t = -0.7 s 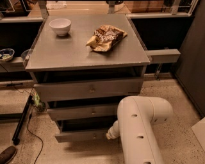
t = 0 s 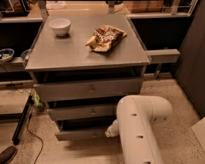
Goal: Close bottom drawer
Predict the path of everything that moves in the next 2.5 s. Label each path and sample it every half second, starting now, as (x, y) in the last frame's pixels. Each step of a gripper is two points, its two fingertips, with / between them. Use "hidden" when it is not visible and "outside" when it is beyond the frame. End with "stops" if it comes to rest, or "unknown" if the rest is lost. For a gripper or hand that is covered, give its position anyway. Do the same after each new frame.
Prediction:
robot gripper with yellow fingertips: (107, 136)/(106, 133) (106, 134)/(105, 131) (106, 133)/(104, 130) (105, 132)/(103, 129) stops

